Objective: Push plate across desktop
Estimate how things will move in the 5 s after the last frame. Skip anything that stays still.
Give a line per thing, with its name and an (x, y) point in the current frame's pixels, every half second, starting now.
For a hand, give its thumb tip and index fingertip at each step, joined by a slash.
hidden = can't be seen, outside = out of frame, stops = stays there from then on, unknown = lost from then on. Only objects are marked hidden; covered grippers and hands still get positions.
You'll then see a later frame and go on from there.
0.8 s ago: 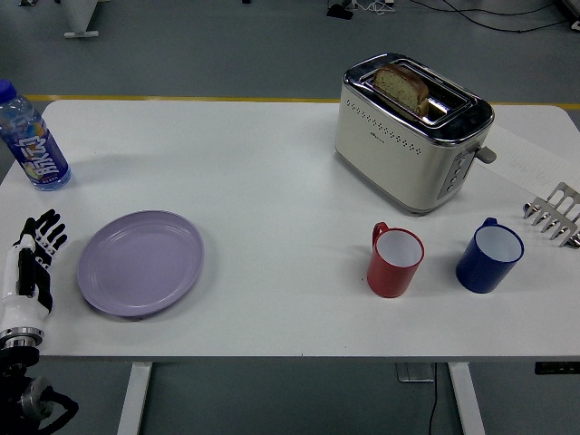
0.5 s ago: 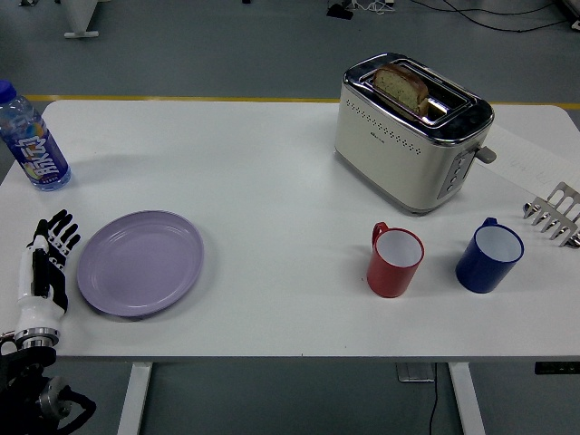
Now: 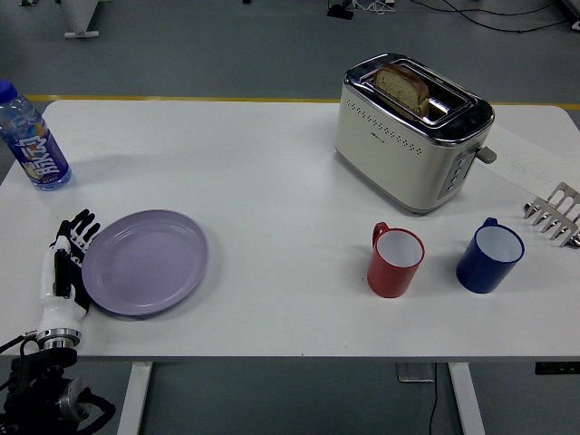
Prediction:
purple plate: (145, 263) (172, 263) (197, 268) (227, 277) (253, 284) (274, 289) (286, 290) stops
black and white robot hand: (65, 222)/(87, 211) (94, 221)/(117, 210) (121, 222)/(146, 212) (152, 221)/(177, 212) (177, 221)/(203, 213) (198, 223)/(226, 216) (212, 226)/(241, 219) (185, 210)/(214, 203) (101, 178)/(132, 170) (4, 164)/(34, 159) outside

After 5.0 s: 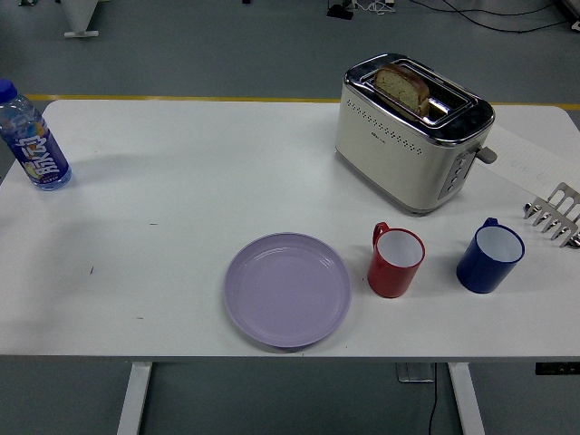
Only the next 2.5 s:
black and white robot hand: outside (0, 175)/(1, 168) (0, 177)/(1, 170) (0, 179)/(1, 172) (0, 183)/(3, 176) (0, 188)/(2, 180)

